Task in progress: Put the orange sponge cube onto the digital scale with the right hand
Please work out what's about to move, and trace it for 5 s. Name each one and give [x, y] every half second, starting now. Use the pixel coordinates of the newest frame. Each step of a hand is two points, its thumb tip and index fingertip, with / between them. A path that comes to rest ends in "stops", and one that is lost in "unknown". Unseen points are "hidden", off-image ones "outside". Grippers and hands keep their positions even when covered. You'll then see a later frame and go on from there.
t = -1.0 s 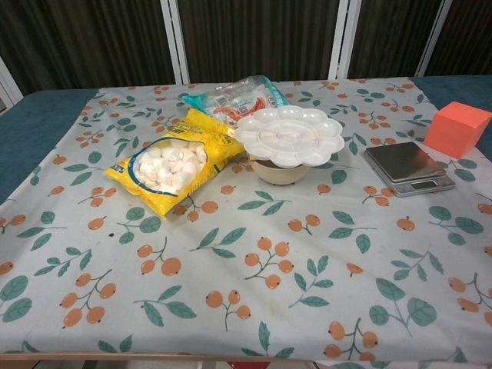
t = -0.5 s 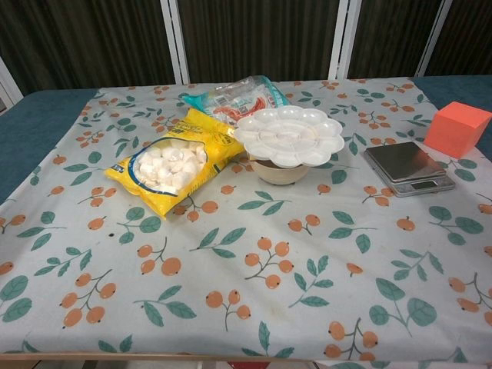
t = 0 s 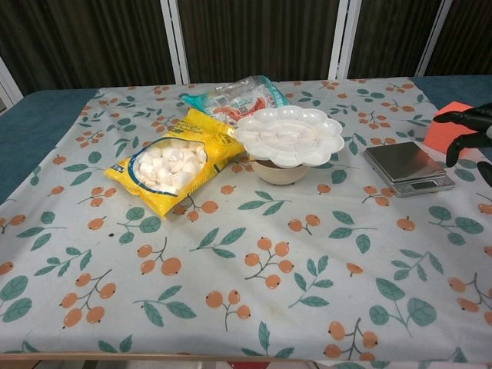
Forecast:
orange sponge cube: [457, 129] [457, 129] [457, 129] [457, 129] [457, 129] [457, 129] [457, 129] [457, 129] [455, 131] [439, 120] [420, 121]
right robot hand: [480, 165]/[450, 165] [436, 174]/[415, 175] [427, 182]/[406, 184] [420, 186]/[401, 188] [417, 188]/[399, 190] [438, 165]/[407, 149] [487, 144]/[464, 77] [469, 151]/[447, 94] [463, 152]/[447, 104] [445, 141]/[430, 93] [428, 144]/[407, 93]

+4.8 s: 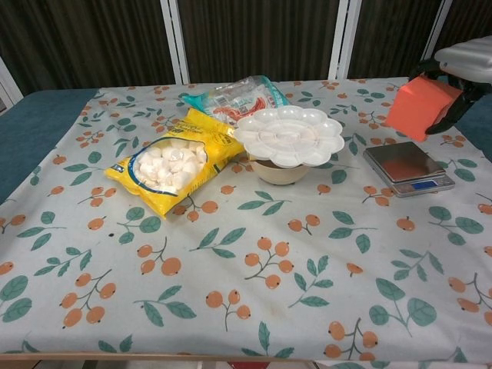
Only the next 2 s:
orange sponge cube: [422, 108] [418, 136] [413, 140] [408, 141] [408, 141]
right robot hand: [427, 131]/[410, 80] [428, 158]/[403, 109] [445, 155]/[421, 88] [460, 150]/[438, 68] outside

